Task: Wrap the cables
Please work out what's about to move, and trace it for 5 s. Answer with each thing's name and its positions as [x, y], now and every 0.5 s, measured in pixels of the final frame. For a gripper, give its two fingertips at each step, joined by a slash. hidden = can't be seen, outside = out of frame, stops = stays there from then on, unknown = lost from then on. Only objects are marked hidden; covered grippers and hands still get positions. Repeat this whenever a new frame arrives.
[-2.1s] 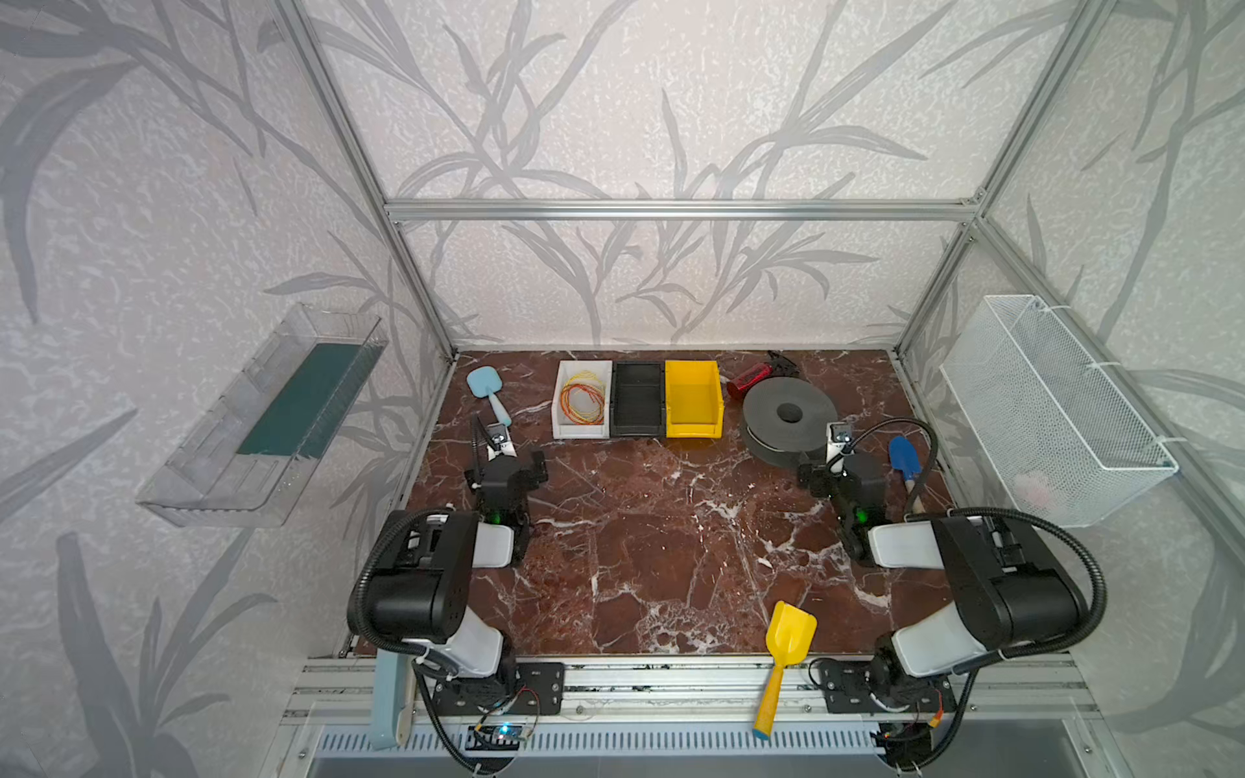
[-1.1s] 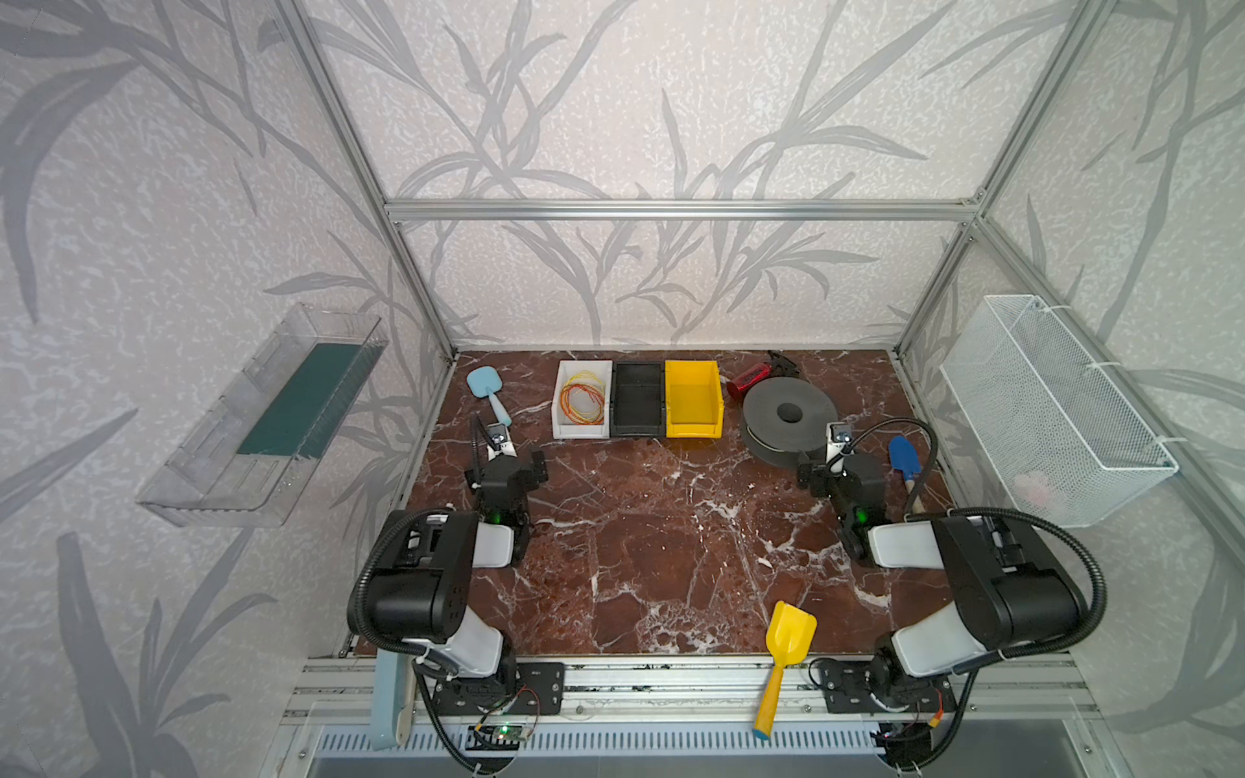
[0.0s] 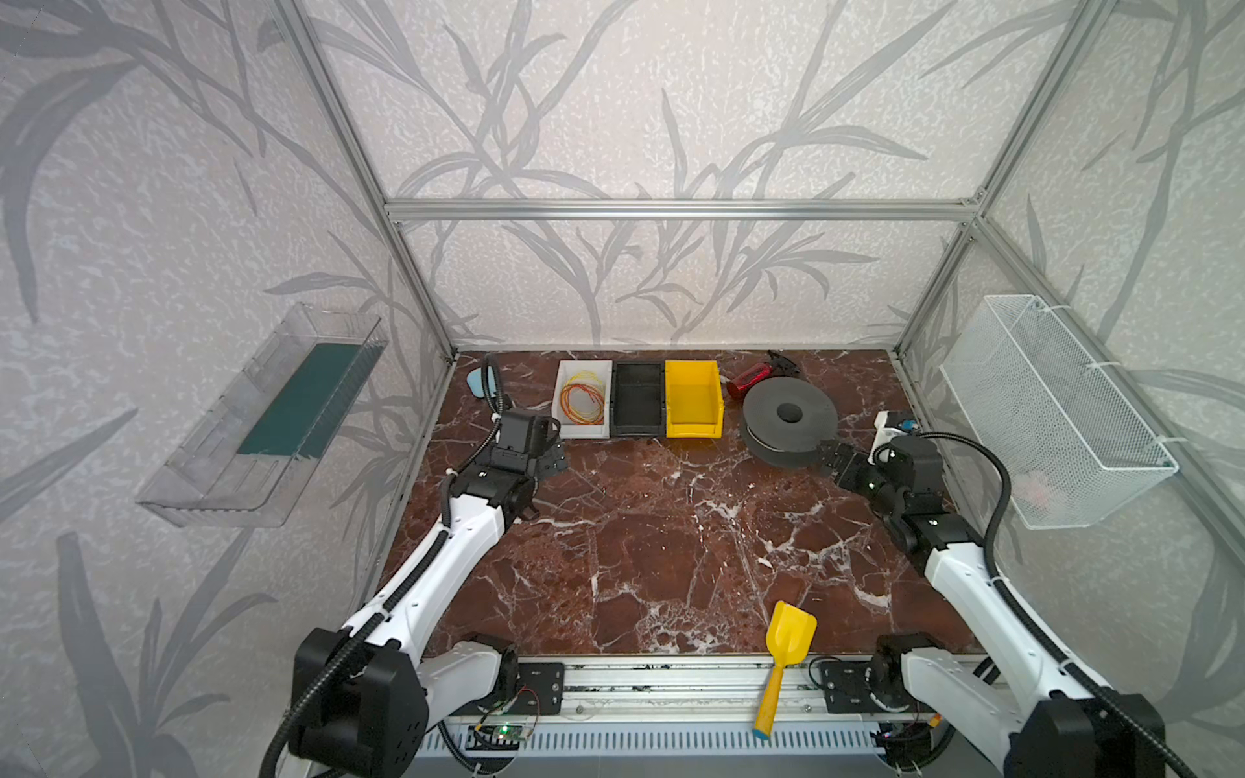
grey cable spool: [788, 420] [788, 420] [788, 420] [788, 416] [793, 414] [796, 439] [718, 489] [659, 521] stops
robot's left gripper: [497, 460]/[545, 444] [527, 452]/[568, 439] [545, 435]/[584, 425] [551, 433]/[589, 425] [552, 429]/[590, 422] [558, 444]/[590, 438] [546, 457]/[583, 448] [552, 458]/[586, 450] [548, 429]/[577, 418] [564, 410]/[585, 403] [565, 415]/[580, 410]
robot's right gripper: [821, 443]/[862, 459] [809, 442]/[836, 469] [799, 420]/[815, 441] [800, 420]/[806, 429] [813, 409]/[814, 410] [831, 418]/[832, 419] [726, 481]/[727, 482] [674, 499]/[675, 499] [677, 500]/[681, 506] [691, 483]/[710, 485] [707, 478]/[731, 478]

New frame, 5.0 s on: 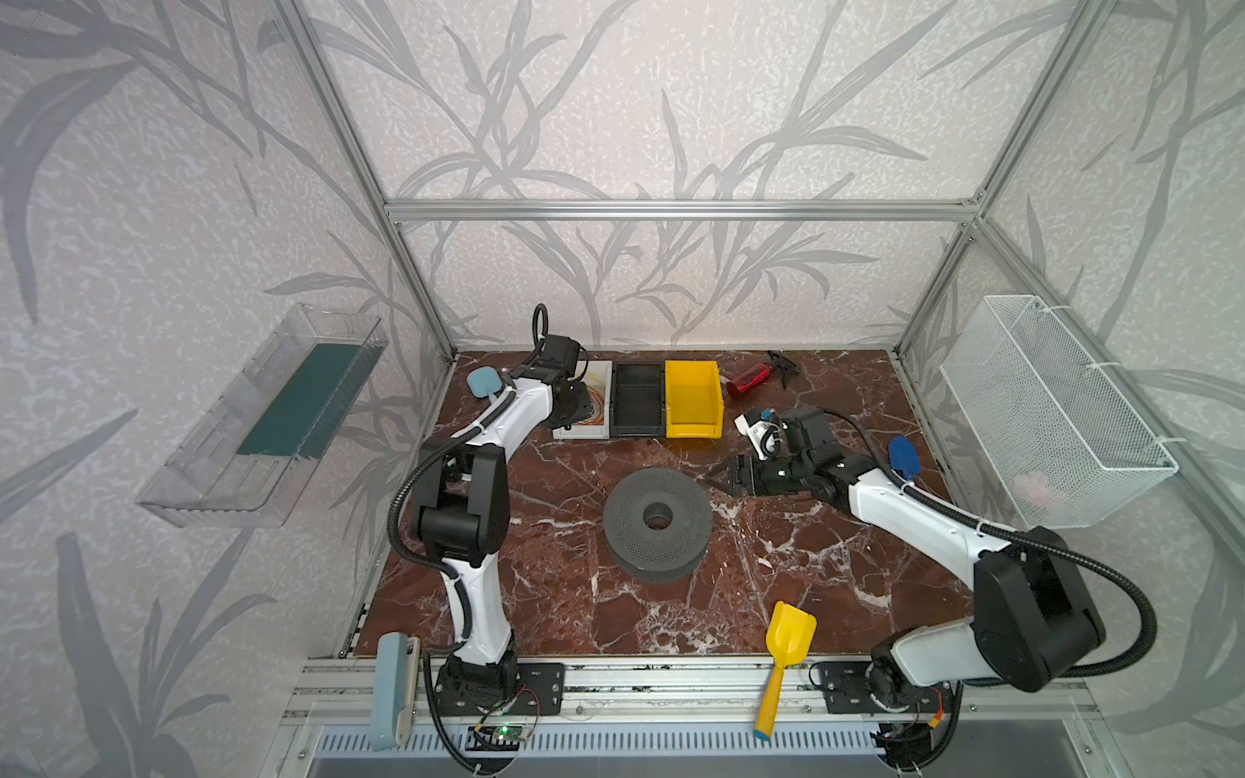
red cable: [582, 403] [582, 403] [582, 403] [582, 403] [582, 403] [582, 403] [583, 397] [592, 387] [622, 393] [640, 411] [642, 428]
robot's left gripper: [564, 416]/[580, 411] [569, 419]/[576, 416] [569, 403]/[570, 403] [560, 398]/[569, 396] [565, 422]/[580, 418] [571, 416]/[580, 413] [574, 413]/[574, 413] [575, 386]/[575, 386] [605, 399]/[605, 399] [626, 429]/[626, 429] [627, 444]/[627, 444]
robot's right gripper: [707, 478]/[731, 478] [707, 479]/[731, 479] [707, 479]/[731, 479] [711, 461]/[734, 459] [707, 467]/[730, 466] [705, 471]/[728, 470] [705, 471]/[727, 471] [710, 461]/[732, 458] [679, 452]/[699, 438] [636, 461]/[651, 434] [630, 474]/[643, 450]

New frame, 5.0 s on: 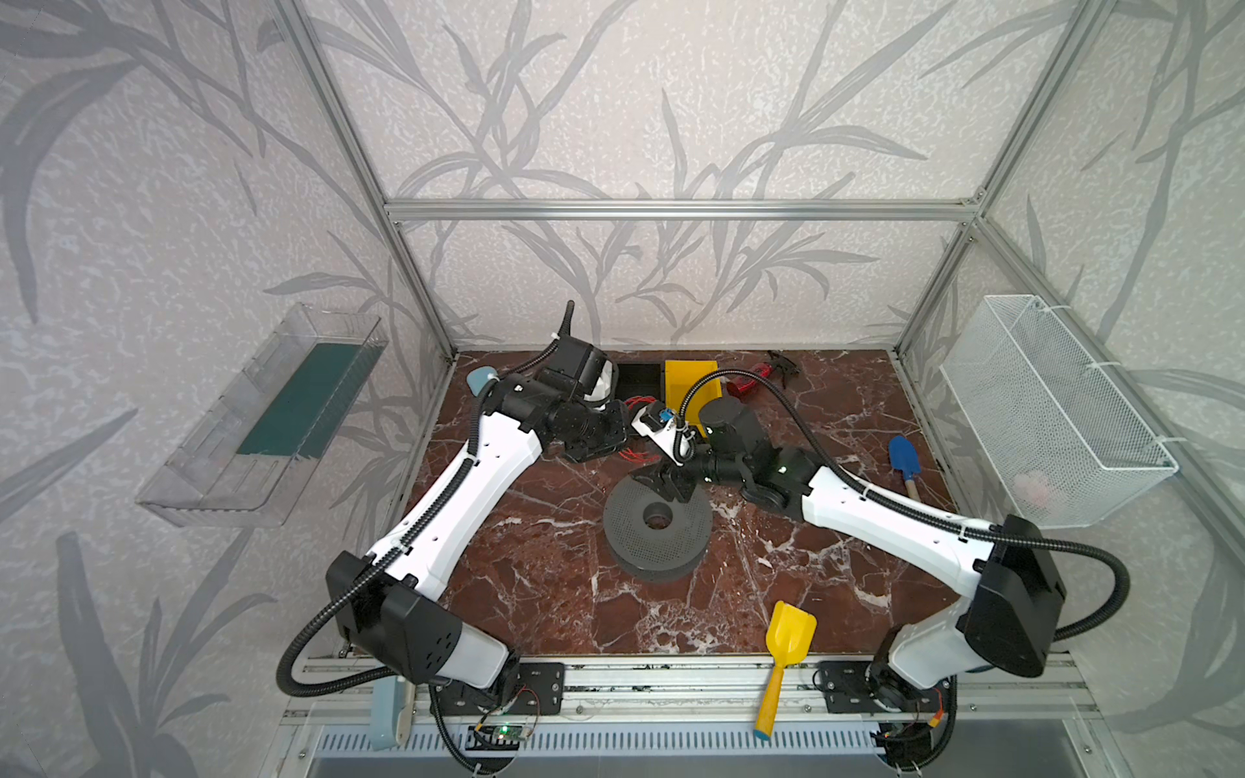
red cable: [642, 428] [644, 430] [644, 430] [644, 430] [658, 424] [681, 431] [674, 442] [683, 437] [694, 430] [698, 428] [684, 446]
robot's left gripper: [627, 444]/[628, 444] [630, 447]/[630, 447] [631, 449]/[631, 449] [617, 446]/[640, 439] [564, 423]/[586, 412] [638, 436]/[650, 430] [670, 437]/[679, 435] [678, 430]/[678, 430] [654, 427]/[654, 427] [646, 430]/[646, 430] [658, 436]/[658, 436]
robot's right gripper: [630, 475]/[644, 450] [627, 473]/[637, 454] [630, 466]/[631, 465] [634, 465]/[634, 465] [659, 452]/[659, 452] [686, 441]/[686, 441] [681, 451]/[681, 451] [685, 462]/[685, 462] [741, 443]/[741, 443] [763, 432]/[766, 432] [747, 425]/[764, 412]

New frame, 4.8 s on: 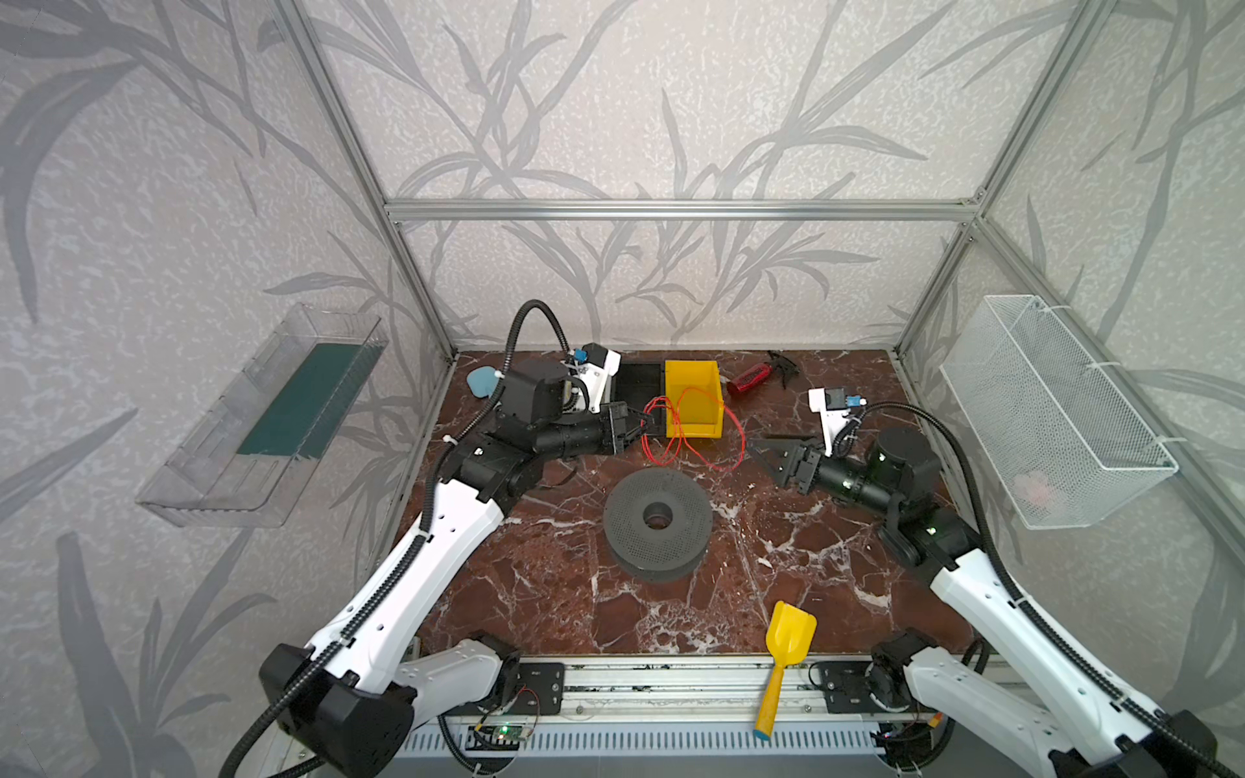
red cable: [683, 432] [686, 462] [689, 484] [685, 484] [676, 482] [674, 492] [677, 498] [680, 498] [680, 497] [667, 482] [670, 473]
robot's left gripper: [652, 421]/[652, 421] [662, 457]/[662, 457] [658, 459]/[658, 459] [654, 457]/[654, 457] [663, 468]/[676, 476] [623, 469]/[650, 477] [645, 494]/[661, 497] [661, 503]/[672, 505] [666, 504]/[667, 504] [620, 480]/[620, 480] [604, 478]/[604, 478]
robot's right gripper: [748, 443]/[764, 438] [722, 409]/[738, 394] [686, 455]/[705, 441] [675, 473]/[687, 467] [684, 463]/[684, 463] [704, 499]/[704, 499] [705, 503]/[705, 502] [702, 501]/[702, 501] [700, 499]/[700, 499] [745, 474]/[745, 474] [817, 451]/[817, 451]

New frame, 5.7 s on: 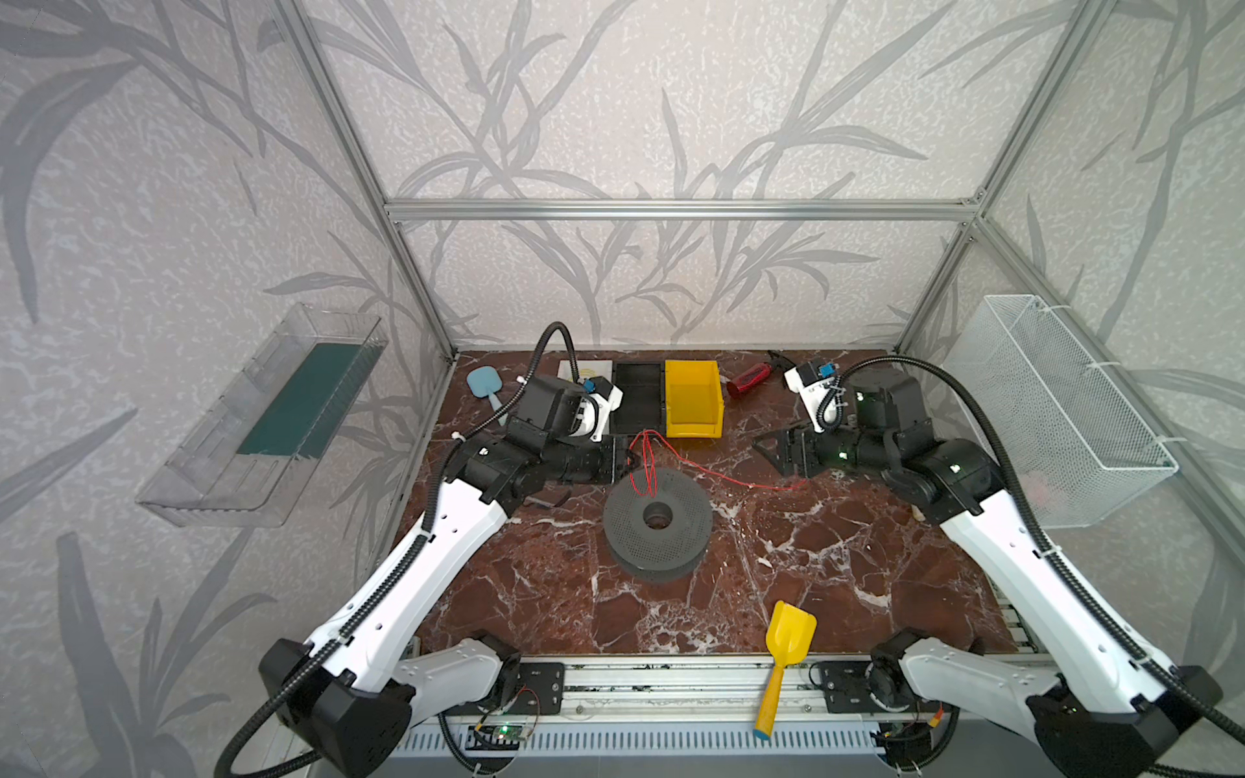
red cable: [677, 465] [673, 462] [669, 460] [670, 455] [681, 459] [677, 482] [684, 489] [687, 489] [686, 486] [678, 483] [676, 467]
robot's left gripper: [639, 462]/[639, 462] [654, 460]/[654, 460] [656, 456]/[656, 456] [643, 459]/[662, 458] [615, 441]/[636, 445] [643, 446]/[662, 456] [645, 457]/[660, 467] [647, 457]/[663, 467] [656, 459]/[660, 462] [651, 462]/[651, 462] [609, 442]/[609, 442]
robot's right gripper: [752, 442]/[779, 431] [677, 471]/[700, 453] [653, 482]/[664, 472] [661, 475]/[661, 475] [686, 468]/[686, 468] [682, 480]/[682, 480] [680, 479]/[680, 479] [680, 481]/[680, 481] [681, 481]/[681, 481] [697, 472]/[697, 472] [718, 468]/[718, 468]

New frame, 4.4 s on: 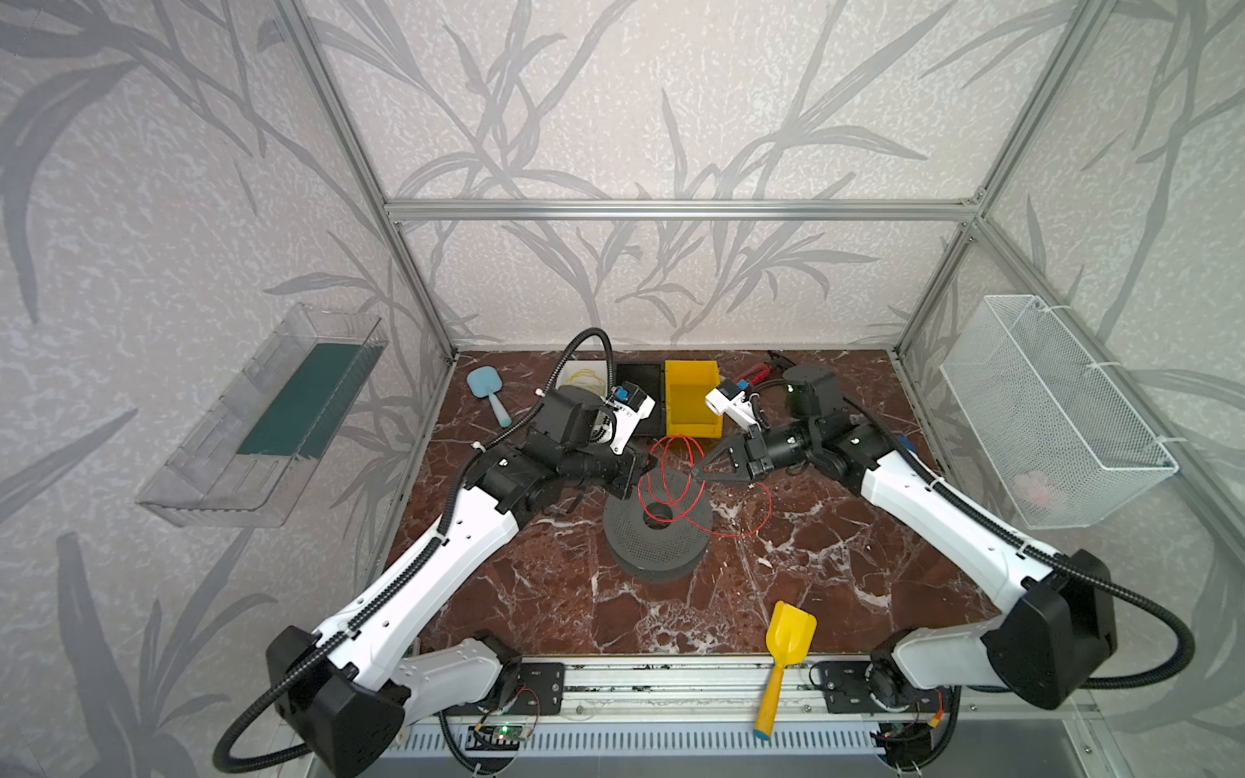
red cable: [677, 484] [681, 478] [655, 420] [661, 407] [662, 386] [657, 380] [648, 381] [637, 392] [626, 399] [618, 399] [612, 401]
robot's left gripper: [654, 461]/[654, 461] [628, 452]/[629, 452] [595, 410]/[595, 410] [614, 393]/[614, 393] [612, 364]/[612, 364] [606, 355]/[606, 355] [606, 353]/[606, 353] [605, 353]/[605, 353] [597, 359]/[597, 359] stops
robot's right gripper: [693, 474]/[693, 474] [711, 471]/[711, 471] [717, 456]/[726, 456] [755, 451]/[777, 449] [695, 478]/[712, 460] [662, 423]/[679, 396] [633, 428]/[645, 403] [624, 433]/[632, 411] [643, 450]/[654, 421] [603, 467]/[615, 438] [600, 450]/[604, 443]

